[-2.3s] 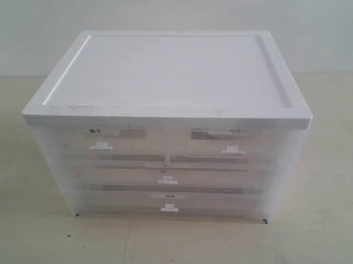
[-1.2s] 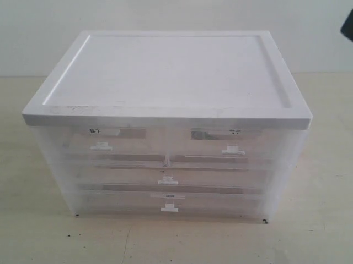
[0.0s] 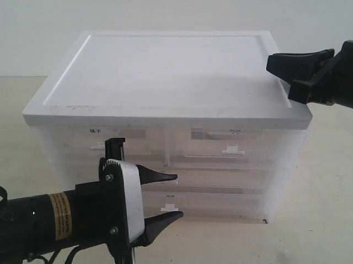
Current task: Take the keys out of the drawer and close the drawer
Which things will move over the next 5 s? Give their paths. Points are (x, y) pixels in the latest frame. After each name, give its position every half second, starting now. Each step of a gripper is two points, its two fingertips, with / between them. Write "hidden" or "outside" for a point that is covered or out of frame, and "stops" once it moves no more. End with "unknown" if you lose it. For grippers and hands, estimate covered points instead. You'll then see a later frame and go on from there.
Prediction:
bunch of keys with blue fob: hidden hidden hidden hidden hidden hidden hidden hidden hidden (191, 178) (191, 192)
wide clear plastic drawer: (168, 154) (168, 154) (168, 154) (167, 159) (165, 169) (165, 169) (165, 169) (165, 169) (166, 195) (168, 218) (168, 230)
plastic cabinet with white top: (168, 121) (168, 121) (168, 121) (168, 121) (166, 122) (166, 122) (166, 122) (166, 122) (167, 124) (168, 125) (167, 128)
robot's left gripper: (176, 178)/(182, 215) (176, 174)/(178, 201) (170, 178)/(170, 187) (174, 190)/(174, 194) (165, 214)/(165, 218) (172, 252)/outside (173, 168)/(180, 209) (162, 176)/(163, 209) (170, 204)/(170, 232) (163, 249)/(162, 256) (162, 258)/outside

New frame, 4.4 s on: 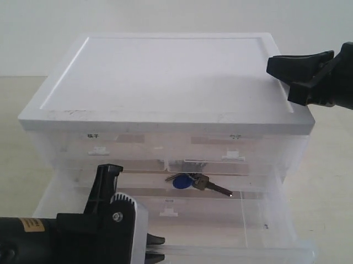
bunch of keys with blue fob: (191, 175) (191, 190) (191, 198) (191, 198) (191, 197) (192, 195) (193, 191) (193, 184) stops
wide clear plastic drawer: (168, 216) (168, 228) (168, 235) (168, 235) (169, 235) (170, 233) (172, 229) (175, 222) (176, 219) stops
plastic cabinet with white top: (168, 125) (167, 128) (167, 129) (167, 129) (167, 129) (168, 128) (168, 125) (167, 121) (166, 118) stops
robot's left gripper: (162, 244)/(162, 252) (162, 261)/outside (154, 199)/(164, 250) (174, 203)/(186, 243) (193, 195)/(207, 234) (202, 217)/(206, 228) (220, 220)/(221, 224) (225, 199)/(226, 203) (204, 186)/(205, 190) outside (187, 239)/outside

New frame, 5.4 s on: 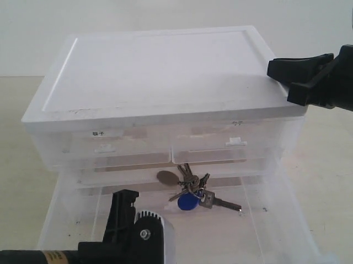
bunch of keys with blue fob: (195, 190) (195, 193) (196, 197) (196, 199) (195, 198) (199, 204) (207, 215) (207, 215) (208, 214) (212, 206) (201, 182)
wide clear plastic drawer: (176, 228) (176, 231) (176, 234) (176, 236) stops
robot's left gripper: outside outside (177, 184)/(200, 242) (184, 171)/(212, 200) (182, 178)/(211, 202) (212, 201)/(215, 204) (213, 189)/(215, 192) (200, 194)/(233, 226) (216, 201)/(232, 215) (224, 187)/(236, 200) (209, 159)/(222, 172)

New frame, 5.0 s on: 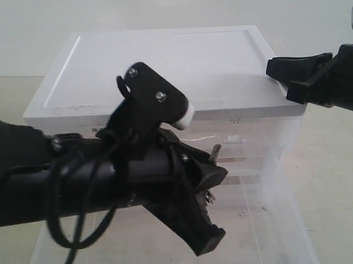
bunch of keys with blue fob: (201, 182) (32, 157) (34, 178) (42, 197) (55, 216) (68, 235) (71, 239) stops
wide clear plastic drawer: (175, 236) (175, 236) (175, 236) (175, 236) (175, 236) (175, 236) (175, 236) (175, 236) (169, 218) stops
robot's left gripper: (209, 159)/(222, 172) (30, 120)/(45, 129) (28, 156)/(43, 162) (41, 159)/(55, 166) (37, 156)/(66, 170) (73, 168)/(86, 178) outside outside outside (161, 244)/(163, 249) outside

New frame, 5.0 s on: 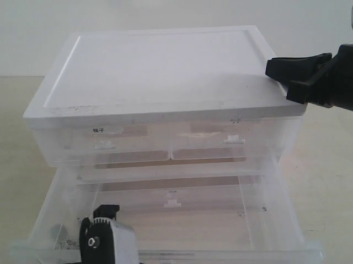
bunch of keys with blue fob: (71, 239) hidden (71, 239) hidden hidden hidden (71, 239) hidden hidden (79, 242) (121, 242)
wide clear plastic drawer: (169, 217) (170, 173) (169, 153) (169, 152) (169, 151) (168, 146) stops
robot's left gripper: outside (172, 202)/(174, 206) (151, 167)/(153, 170) (168, 194)/(169, 197) (173, 209)/(174, 212) (165, 190)/(166, 193) (161, 197)/(163, 200) (99, 227)/(101, 230) (75, 232)/(102, 259) (71, 252)/(80, 261) (137, 246)/(138, 248)

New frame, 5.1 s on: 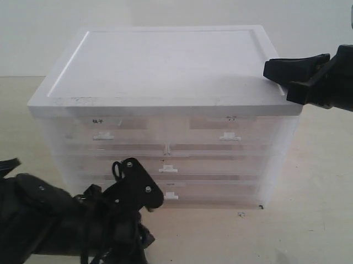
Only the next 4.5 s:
bunch of keys with blue fob: (131, 242) (171, 248) (171, 245) (172, 242) (170, 227) (167, 218) stops
robot's left gripper: (147, 239)/(149, 241) (186, 252)/(188, 255) (186, 237)/(187, 241) outside (164, 245)/(165, 248) (167, 239)/(168, 242) (153, 217)/(155, 221) (103, 177)/(105, 181) (73, 160)/(75, 165) (71, 185)/(72, 190)
robot's right gripper: (262, 70)/(262, 70) (262, 70)/(262, 70) (262, 70)/(262, 70) (262, 70)/(262, 70) (262, 70)/(262, 70) (262, 70)/(262, 70) (267, 70)/(267, 70) (352, 58)/(352, 58) outside outside

